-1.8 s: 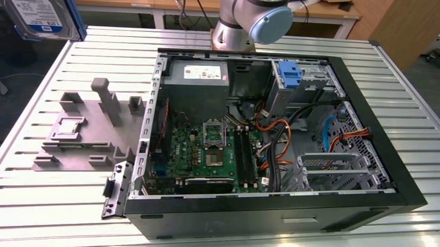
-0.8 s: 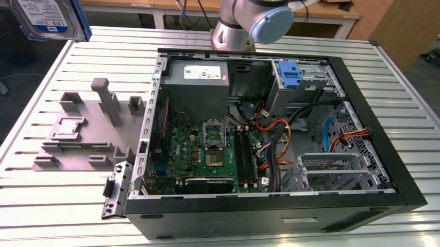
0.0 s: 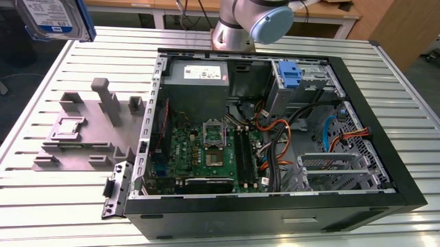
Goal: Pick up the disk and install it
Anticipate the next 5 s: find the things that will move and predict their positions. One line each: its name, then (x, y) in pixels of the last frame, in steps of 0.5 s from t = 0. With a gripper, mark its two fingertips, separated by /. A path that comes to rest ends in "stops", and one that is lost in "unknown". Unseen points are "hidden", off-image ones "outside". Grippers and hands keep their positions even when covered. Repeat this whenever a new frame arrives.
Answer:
hard disk in blue caddy: (49, 14) (52, 14) (55, 14) (58, 14) (60, 14) stops

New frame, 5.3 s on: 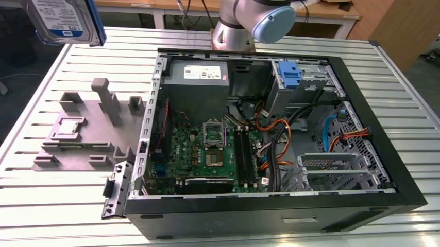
hard disk in blue caddy: (61, 18) (60, 19) (62, 19) (66, 19) (71, 19) (76, 19) (80, 19) (85, 19) (89, 19) (92, 19) (96, 20)

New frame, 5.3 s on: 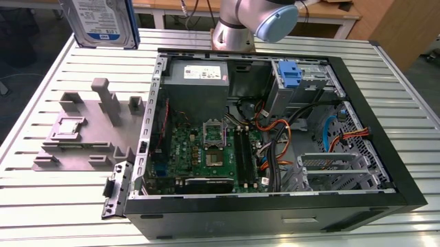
hard disk in blue caddy: (98, 20) (101, 20) (104, 20) (108, 20) (111, 20) (115, 20) (118, 20) (122, 20) (125, 20) (128, 20) (129, 20)

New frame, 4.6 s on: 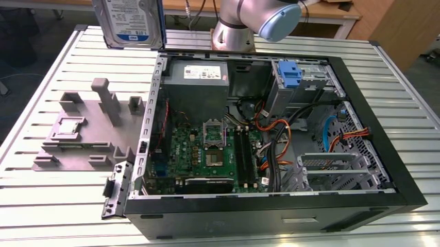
hard disk in blue caddy: (129, 20) (129, 20) (130, 20) (130, 21) (132, 22) (138, 22) (144, 22) (151, 23) (159, 23) (167, 23) (175, 23)

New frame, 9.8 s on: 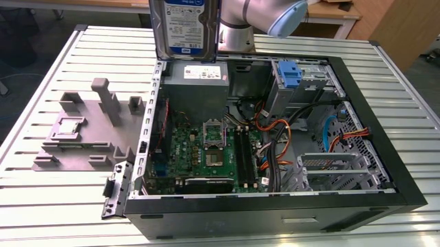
hard disk in blue caddy: (185, 27) (188, 27) (191, 27) (194, 27) (197, 27) (199, 27) (202, 27) (205, 27) (208, 27) (211, 27) (214, 27)
gripper: outside outside outside outside outside/(175, 0) outside/(179, 0) outside/(181, 0) outside/(184, 1) outside/(187, 1) outside/(191, 1) outside/(193, 1)

